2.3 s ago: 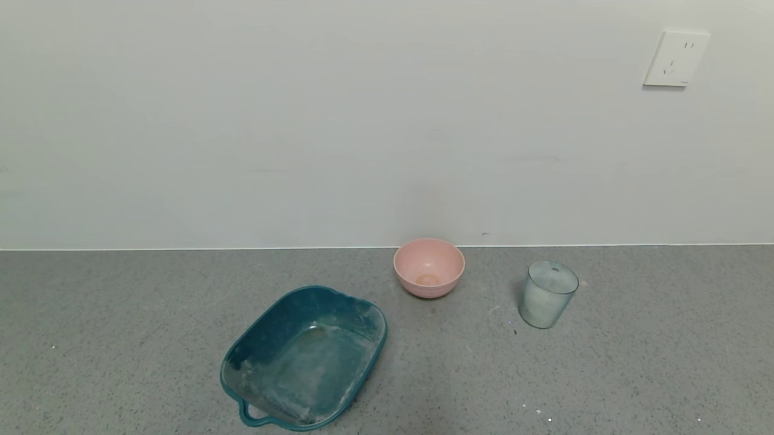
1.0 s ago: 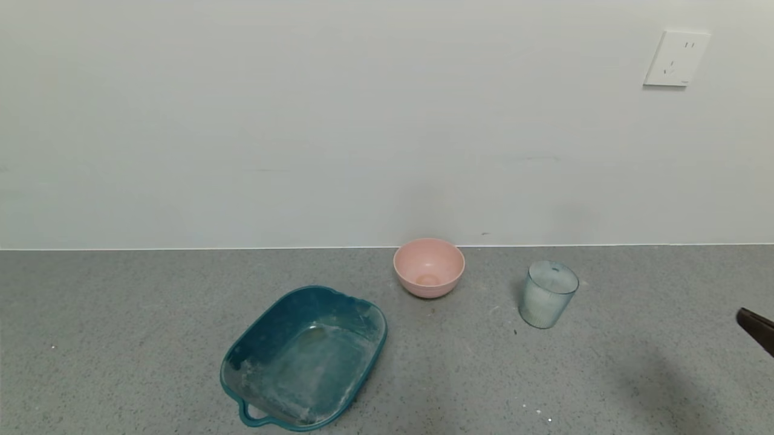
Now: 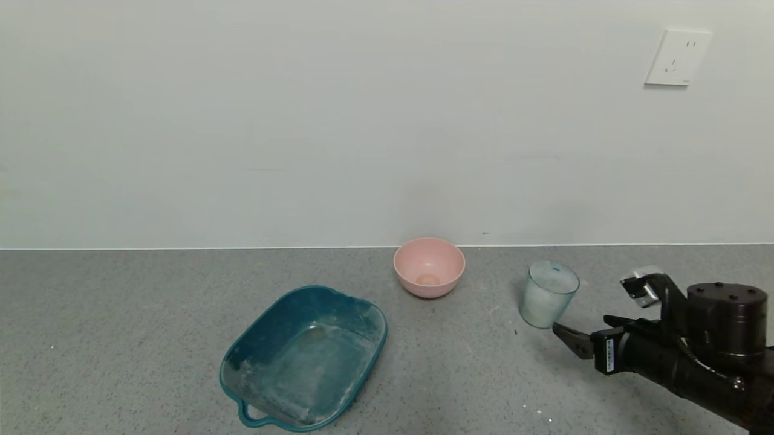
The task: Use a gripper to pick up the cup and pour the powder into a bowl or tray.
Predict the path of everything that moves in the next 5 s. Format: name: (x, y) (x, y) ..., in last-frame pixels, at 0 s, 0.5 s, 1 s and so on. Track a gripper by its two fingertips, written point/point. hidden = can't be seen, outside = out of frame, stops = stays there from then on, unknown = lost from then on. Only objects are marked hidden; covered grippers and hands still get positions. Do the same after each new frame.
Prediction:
clear blue-tinted cup: (548, 295) (548, 295) (548, 295) (547, 295) (546, 294) (544, 292) (543, 291) (543, 291) (549, 280) (544, 258) (526, 225)
white powder: (543, 306) (543, 306) (543, 306) (542, 306) (541, 305) (540, 303) (539, 302) (539, 302) (545, 293) (541, 272) (524, 241)
robot's right gripper: (558, 329)/(607, 320) (541, 333)/(588, 325) (532, 316)/(578, 308) (527, 312)/(571, 304) (523, 303)/(566, 295) (519, 297)/(562, 289) (521, 296)/(555, 290) (522, 296)/(556, 290) (525, 292)/(560, 286) (531, 263)/(568, 253) (514, 227)/(551, 215)

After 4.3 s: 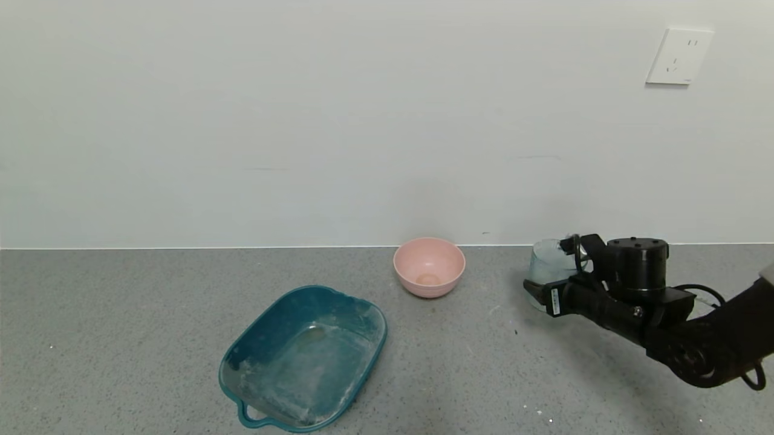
clear blue-tinted cup: (553, 273) (535, 240) (513, 213) (467, 222) (421, 232) (403, 244) (385, 256) (368, 267) stops
white powder: (549, 286) (532, 255) (512, 229) (468, 237) (424, 244) hidden hidden hidden hidden hidden (368, 288)
robot's right gripper: (530, 283)/(565, 275) (527, 241)/(563, 230) (489, 223)/(526, 208) (447, 231)/(481, 208) (410, 253)/(440, 222) (397, 270)/(418, 232) (398, 274)/(406, 232) (383, 285)/(384, 243) (385, 281)/(377, 241) (386, 273)/(371, 235) (384, 274)/(365, 239)

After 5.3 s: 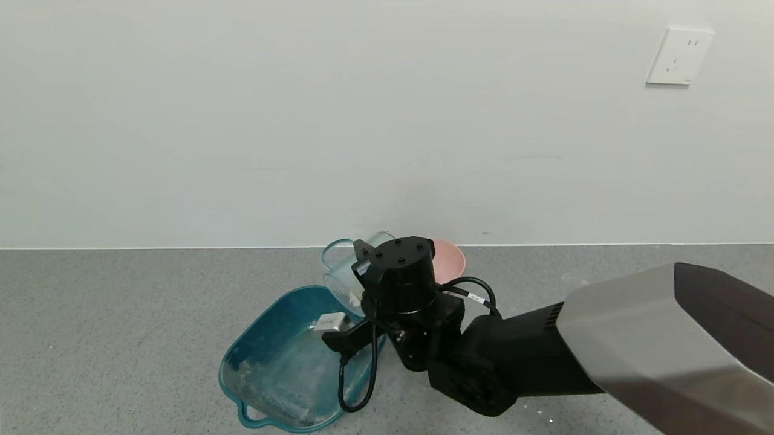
white powder: (364, 291) (358, 307) (357, 317) (355, 325) (354, 333) (351, 347) (350, 355) (350, 358) (350, 360) stops

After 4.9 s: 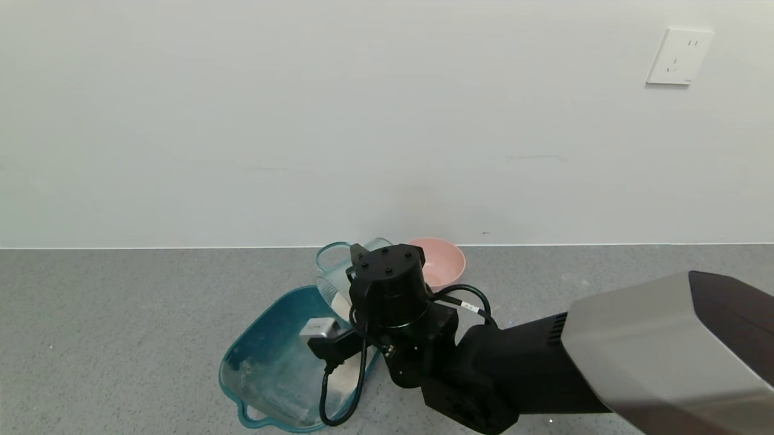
clear blue-tinted cup: (356, 280) (354, 276) (346, 262) (358, 250) (399, 241) (454, 233) (505, 224) (520, 234) (515, 254) (507, 260) (504, 262)
robot's right gripper: (376, 284)/(357, 247) (370, 286)/(368, 244) (353, 284)/(369, 241) (347, 274)/(380, 237) (369, 265)/(411, 240) (418, 259)/(463, 241) (479, 238)/(527, 229) (493, 247)/(537, 243) (493, 264)/(532, 262) (488, 267)/(523, 265) (485, 266)/(519, 263)

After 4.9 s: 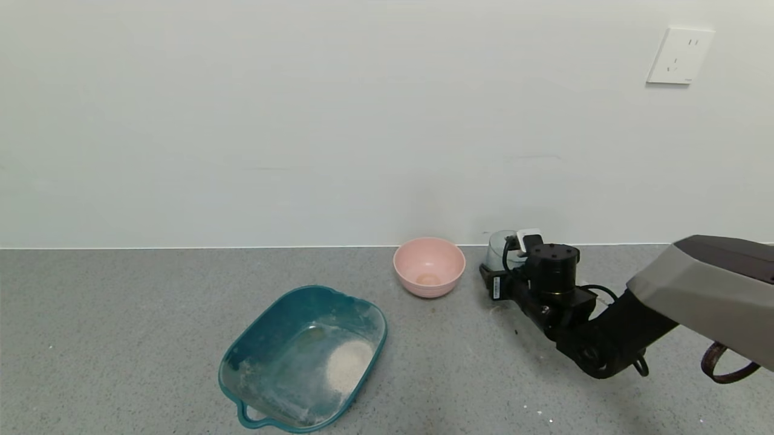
robot's right gripper: (486, 266)/(520, 263) (484, 269)/(518, 265) (482, 273)/(515, 269) (480, 275)/(517, 270) (480, 275)/(520, 270) (488, 283)/(530, 275) (516, 280)/(565, 269) (599, 284)/(660, 268) outside outside outside

